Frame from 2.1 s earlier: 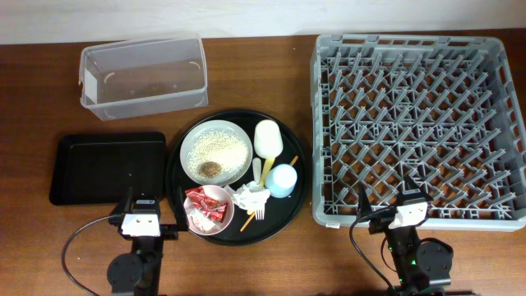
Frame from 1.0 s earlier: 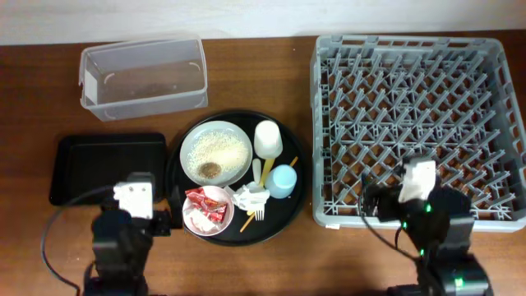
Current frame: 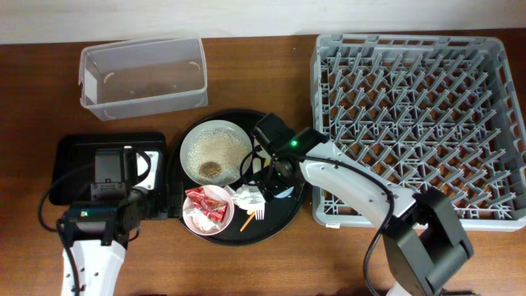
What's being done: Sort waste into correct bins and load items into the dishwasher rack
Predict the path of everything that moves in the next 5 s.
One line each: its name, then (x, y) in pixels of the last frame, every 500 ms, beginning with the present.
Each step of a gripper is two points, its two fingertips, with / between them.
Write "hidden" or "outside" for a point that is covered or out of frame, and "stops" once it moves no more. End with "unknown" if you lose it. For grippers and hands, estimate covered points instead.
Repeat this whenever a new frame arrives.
light blue cup: (281, 181) (290, 176) (485, 163) (494, 142) (473, 154) (476, 152) (476, 152) (476, 152) hidden hidden (476, 152)
white cup: (268, 139) (269, 140) (269, 140) (269, 140) (269, 140) (269, 140) (269, 140) (267, 142) (393, 82) (429, 96) (465, 109)
robot's right gripper: (266, 190)/(299, 172) (286, 176)/(307, 167) (486, 152)/(509, 166) (494, 135)/(515, 149) (471, 143)/(500, 162) (298, 132)/(333, 117) (256, 138)/(288, 122) (258, 138)/(274, 130) (386, 67)/(407, 68) (483, 93)/(502, 102) (471, 97)/(490, 105)

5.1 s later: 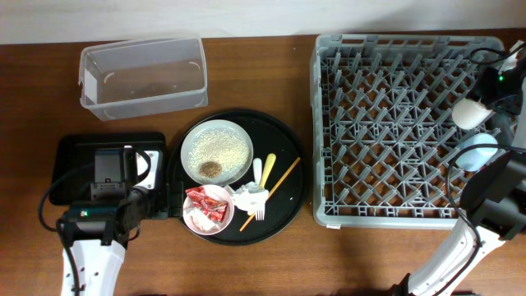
light blue cup: (476, 152) (475, 154) (476, 154) (476, 151) (469, 145) (464, 143) (465, 146) (466, 150) stops
white cup: (472, 112) (470, 115) (469, 114) (467, 111) (457, 106) hidden hidden hidden (456, 113) stops
grey dishwasher rack: (417, 132) (417, 132) (417, 132) (416, 131) (409, 131) (404, 132) (405, 133) (407, 135) stops
robot's left gripper: (135, 195)/(179, 195) (135, 195)/(179, 195) (135, 195)/(179, 195) (135, 195)/(179, 195) (135, 195)/(179, 195) (135, 195)/(179, 195) (135, 195)/(179, 195) (138, 187)/(182, 187) (228, 184)/(262, 201) (224, 119)/(224, 119) (140, 74)/(166, 70)
robot's right gripper: (471, 98)/(490, 106) (461, 104)/(495, 118) (320, 115)/(327, 114) (318, 130)/(321, 130) (309, 142)/(311, 142) (411, 101)/(416, 102) (421, 150)/(426, 152) (391, 103)/(411, 106) (385, 111)/(408, 113) stops

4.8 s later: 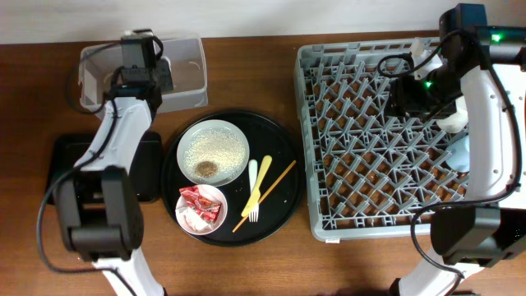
red wrapper: (201, 204) (201, 204) (204, 206) (188, 151) (169, 81) (177, 77) (183, 74) stops
robot's left gripper: (149, 66)/(149, 66) (156, 153)/(198, 149) (177, 194)/(210, 193) (193, 189)/(193, 189) (135, 57)/(135, 57) (140, 133)/(180, 126) (169, 215)/(208, 209) (179, 211)/(184, 210) (176, 213)/(197, 210) (195, 214)/(198, 213) (145, 87)/(145, 87)

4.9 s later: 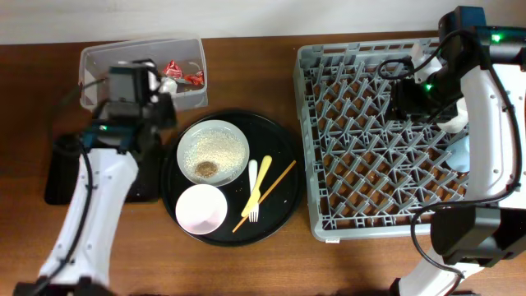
pink bowl: (201, 210) (201, 210) (201, 210) (201, 210) (208, 211) (361, 90) (489, 73) (474, 74) (459, 75) (458, 74) (460, 63)
grey plate: (213, 153) (213, 153) (213, 153) (213, 153) (208, 160) stops
robot's left gripper: (165, 113)/(165, 113) (135, 74)/(154, 73) (106, 147)/(153, 137) (77, 231)/(116, 199) (79, 230)/(117, 198) (79, 229)/(118, 197) stops
robot's right gripper: (386, 118)/(410, 119) (386, 117)/(410, 119) (318, 130)/(357, 124) (214, 216)/(243, 199) (230, 212)/(230, 212) (438, 72)/(438, 72) (495, 84)/(496, 84) (452, 84)/(465, 87) (453, 63)/(475, 73) (483, 87)/(483, 87) (470, 65)/(470, 65)

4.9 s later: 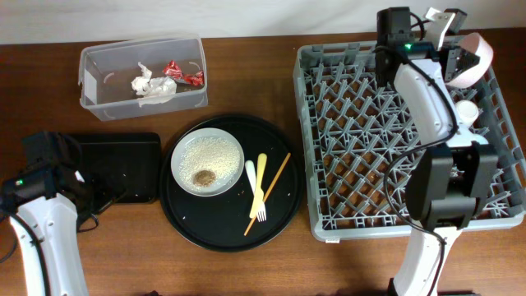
pink bowl: (469, 61) (424, 70) (402, 76) stops
grey plate: (207, 162) (207, 162) (207, 162) (207, 162) (207, 162) (201, 165) (178, 162) (155, 160) (145, 159) (141, 153) (138, 144)
pile of rice: (210, 160) (210, 160) (210, 160) (210, 160) (210, 160) (202, 163) (179, 162) (155, 161) (146, 164) (139, 166) (131, 169)
brown food scrap: (204, 178) (204, 178) (204, 178) hidden hidden hidden hidden (154, 179) (147, 179) (135, 182) (116, 187)
robot's left gripper: (80, 225)/(118, 193) (80, 225)/(118, 194) (80, 225)/(118, 194) (204, 148)/(243, 158) (225, 179)/(240, 187) (231, 182)/(231, 182) (232, 173)/(232, 173) (190, 160)/(190, 160) (181, 155)/(181, 155) (157, 138)/(157, 138) (145, 132)/(145, 132)
robot's right gripper: (478, 60)/(478, 60) (423, 71)/(425, 71) (375, 73)/(411, 69) (392, 122)/(436, 134) (392, 123)/(436, 134) (391, 123)/(436, 134) (391, 123)/(436, 135) (392, 125)/(436, 136) (392, 127)/(436, 139) stops

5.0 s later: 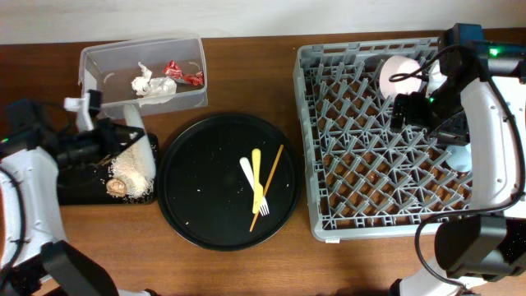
grey plate: (138, 144) (108, 132) (198, 159) (205, 165) (205, 165) (205, 182) (362, 85) (383, 71) (378, 79) (369, 92) (359, 94)
wooden chopstick: (266, 188) (266, 188) (266, 188) (265, 187) (265, 187) (271, 178) stops
robot's left gripper: (145, 132)/(145, 132) (101, 125)/(101, 125) (234, 163)/(234, 163) (203, 145)/(232, 151) (80, 169)/(111, 150) stops
robot's right gripper: (393, 130)/(437, 141) (393, 130)/(437, 142) (393, 131)/(437, 142) (379, 125)/(422, 132) (216, 169)/(242, 150) (233, 159)/(233, 159) (402, 58)/(403, 58) (407, 75)/(408, 75) (383, 89)/(383, 89) (385, 78)/(415, 84) (375, 98)/(375, 98)

